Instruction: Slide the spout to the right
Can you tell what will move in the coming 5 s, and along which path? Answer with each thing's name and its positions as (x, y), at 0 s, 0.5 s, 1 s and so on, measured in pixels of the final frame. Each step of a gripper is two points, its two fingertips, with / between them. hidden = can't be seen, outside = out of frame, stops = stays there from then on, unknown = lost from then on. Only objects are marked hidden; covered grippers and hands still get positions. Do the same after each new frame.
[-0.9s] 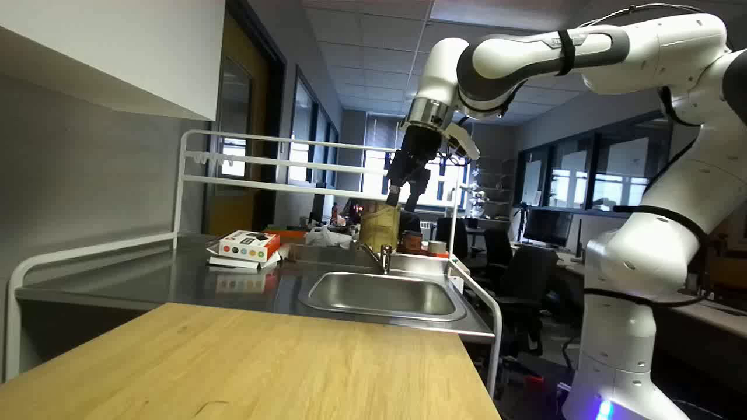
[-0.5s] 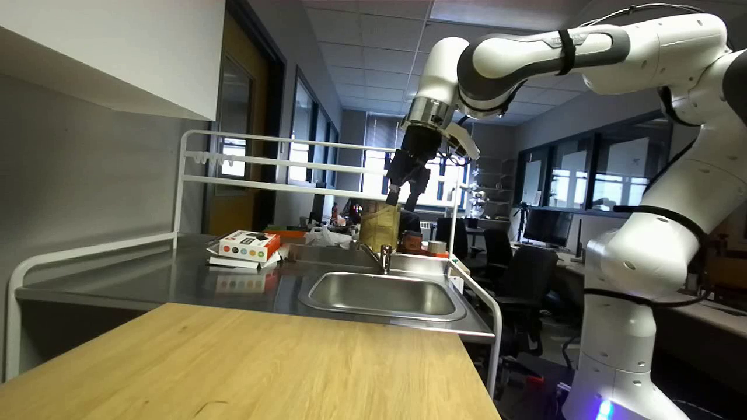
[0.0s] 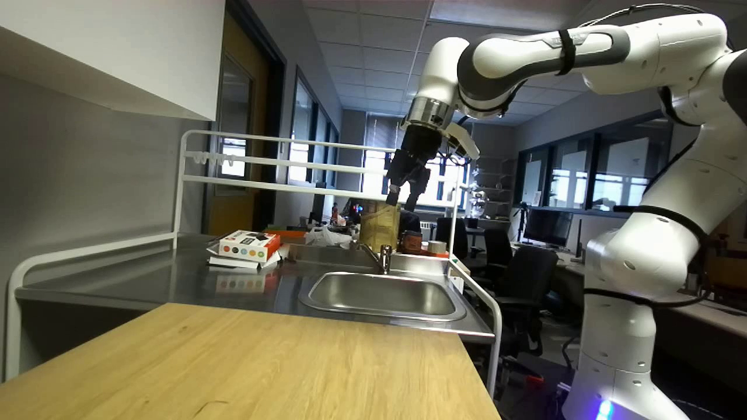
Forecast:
gripper: (408, 208)/(392, 203) (408, 209)/(392, 203) (396, 210)/(377, 205) (374, 214)/(348, 211) (365, 213)/(337, 208) (367, 215)/(340, 208) (371, 234)/(345, 229) (364, 244)/(339, 239) (359, 249)/(344, 246) (356, 250)/(352, 249) (354, 253)/(353, 253)

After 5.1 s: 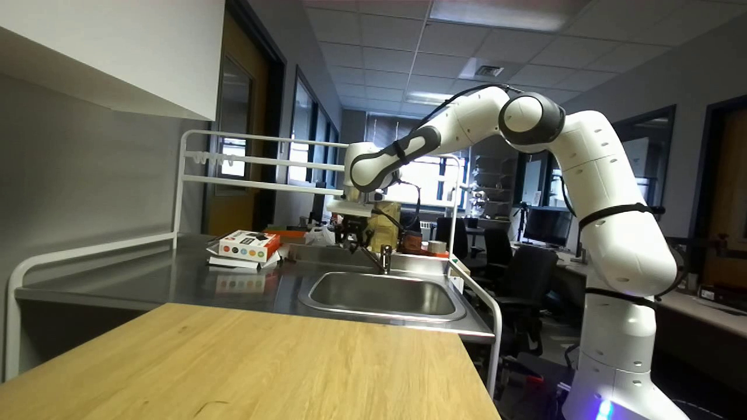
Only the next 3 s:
gripper: (354, 253)/(353, 253) (356, 260)/(355, 260) (361, 262)/(360, 261) (366, 263)/(365, 263) (378, 264)/(377, 264) (388, 265)/(385, 265) (394, 264)/(382, 265)

